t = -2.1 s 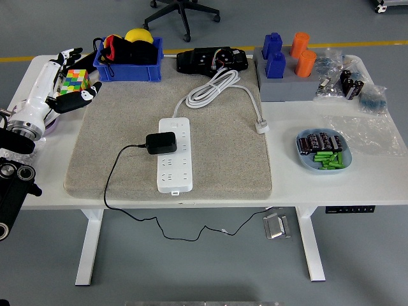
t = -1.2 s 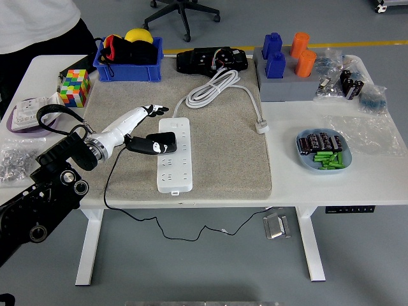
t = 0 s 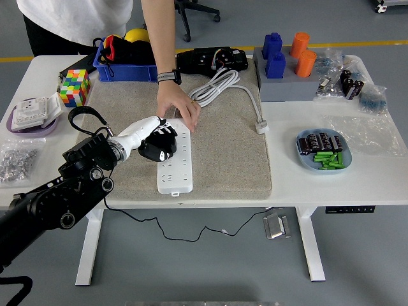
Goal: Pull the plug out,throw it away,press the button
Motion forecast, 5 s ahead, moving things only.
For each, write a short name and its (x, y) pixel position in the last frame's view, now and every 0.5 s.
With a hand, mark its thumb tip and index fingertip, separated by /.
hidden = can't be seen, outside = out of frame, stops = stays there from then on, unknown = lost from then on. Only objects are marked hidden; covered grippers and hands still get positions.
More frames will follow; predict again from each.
black power adapter plug: (161, 143) (159, 136) (146, 128) (132, 134) (131, 143) (131, 147) stops
white and black robot hand: (171, 155)/(176, 135) (173, 146)/(176, 126) (163, 136)/(164, 116) (146, 141)/(147, 123) (148, 140)/(148, 113) (162, 136)/(163, 108) (180, 133)/(185, 113) (168, 124)/(177, 124) (165, 127)/(175, 126) (168, 126)/(178, 125) (168, 103)/(179, 99)
human hand with wristwatch: (158, 121)/(192, 131) (159, 121)/(193, 132) (158, 123)/(193, 132) (157, 124)/(193, 129) (161, 121)/(193, 127) (163, 119)/(193, 127) (164, 119)/(193, 127) (166, 119)/(192, 127) stops

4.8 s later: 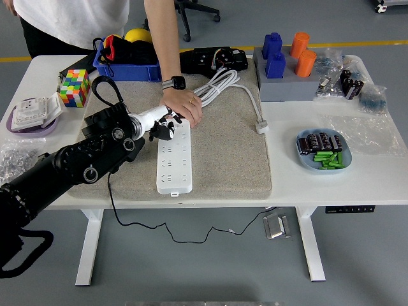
white and black robot hand: (171, 124)/(181, 122) (163, 72)/(177, 64) (122, 80)/(118, 57) (92, 85)/(80, 57) (81, 87)/(68, 61) (76, 88)/(62, 63) (74, 87)/(61, 62) (76, 85)/(62, 60) stops

